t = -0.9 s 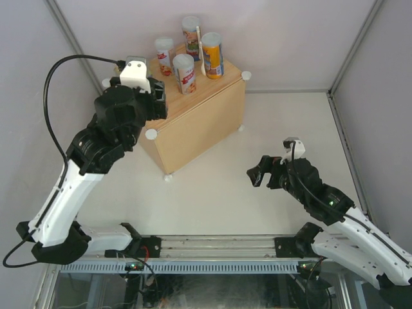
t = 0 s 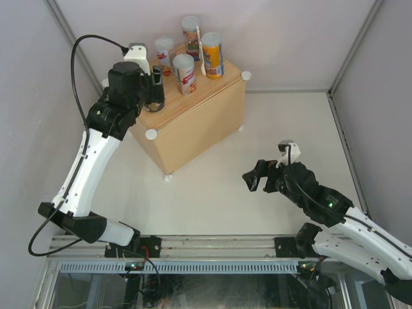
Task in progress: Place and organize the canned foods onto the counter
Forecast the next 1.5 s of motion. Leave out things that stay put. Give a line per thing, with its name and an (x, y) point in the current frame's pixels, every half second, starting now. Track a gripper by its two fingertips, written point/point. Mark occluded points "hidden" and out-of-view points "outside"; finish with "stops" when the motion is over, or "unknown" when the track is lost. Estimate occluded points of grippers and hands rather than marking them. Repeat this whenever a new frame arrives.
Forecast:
robot's left gripper: (139, 86)/(161, 86) (141, 87)/(163, 87) (136, 79)/(163, 78) (121, 80)/(150, 75)

